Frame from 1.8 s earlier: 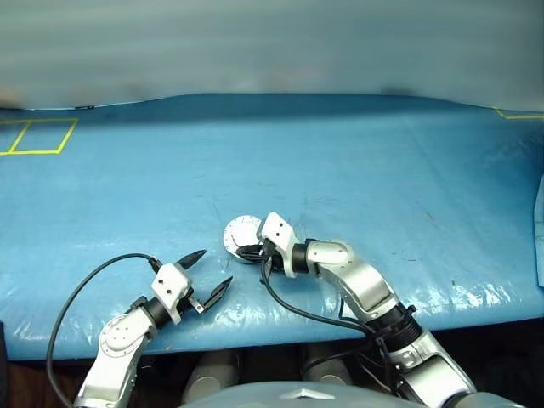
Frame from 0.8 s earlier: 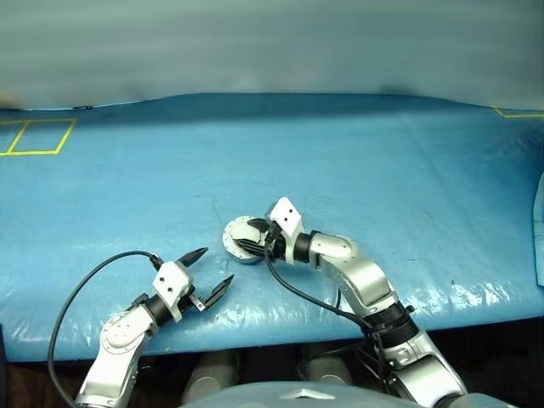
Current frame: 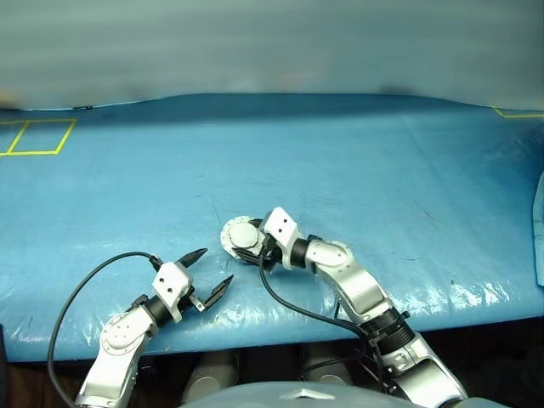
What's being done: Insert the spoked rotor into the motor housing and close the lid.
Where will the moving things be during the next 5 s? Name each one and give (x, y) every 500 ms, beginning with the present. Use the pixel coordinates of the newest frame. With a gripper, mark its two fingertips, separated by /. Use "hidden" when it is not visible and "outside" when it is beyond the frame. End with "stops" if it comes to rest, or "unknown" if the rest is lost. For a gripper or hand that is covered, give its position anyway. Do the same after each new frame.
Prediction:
left gripper: (207, 248)/(234, 275) (207, 248)/(234, 275) (209, 248)/(235, 275) (209, 249)/(235, 275) (213, 246)/(235, 267) (227, 240)/(234, 248) (225, 239)/(228, 243) stops
right gripper: (232, 248)/(248, 221) (233, 247)/(247, 222) (235, 248)/(249, 222) (235, 248)/(249, 223) (235, 248)/(248, 223) (235, 248)/(247, 223) (235, 248)/(248, 223) (235, 252)/(251, 223) (245, 241)/(266, 219) (260, 245)/(266, 247) (258, 239)/(263, 245)

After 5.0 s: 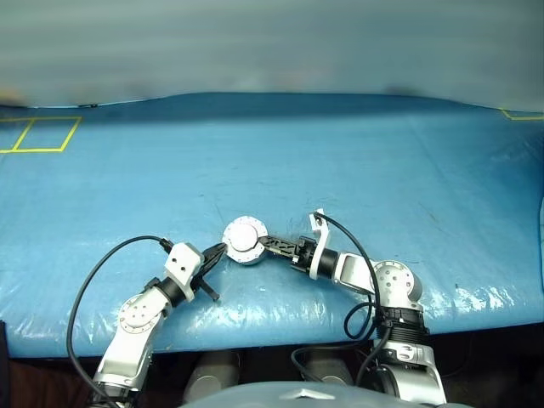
round silver lid: (245, 238) (243, 238) (266, 200) (258, 186) (245, 206) (242, 211) (237, 212) (193, 210) (156, 209) (151, 209) (148, 211)
round silver motor housing: (246, 242) (244, 242) (267, 206) (258, 190) (246, 210) (242, 214) (237, 215) (195, 213) (159, 213) (154, 215) (151, 216)
left gripper: (225, 243)/(227, 245) (225, 243)/(227, 246) (233, 235)/(245, 237) (246, 226)/(249, 222) (243, 221)/(246, 211) (240, 219)/(243, 209) (235, 218)/(237, 209) (195, 215)/(194, 204) (154, 218)/(145, 198) (117, 198)/(123, 175) (186, 201)/(210, 210)
right gripper: (258, 239)/(263, 245) (259, 238)/(263, 244) (283, 204)/(283, 213) (277, 191)/(280, 200) (265, 210)/(268, 217) (262, 213)/(266, 221) (269, 202)/(274, 214) (275, 196)/(279, 206) (280, 196)/(283, 203) (292, 193)/(287, 195) (303, 207)/(313, 196)

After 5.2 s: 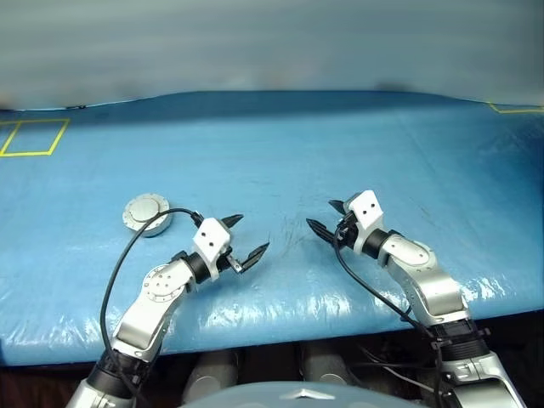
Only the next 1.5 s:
left gripper: (243, 215)/(269, 242) (252, 216)/(276, 245) (258, 212)/(282, 241) (258, 210)/(284, 238)
right gripper: (306, 218)/(329, 201) (313, 216)/(340, 199) (315, 216)/(342, 199) (320, 216)/(346, 197)

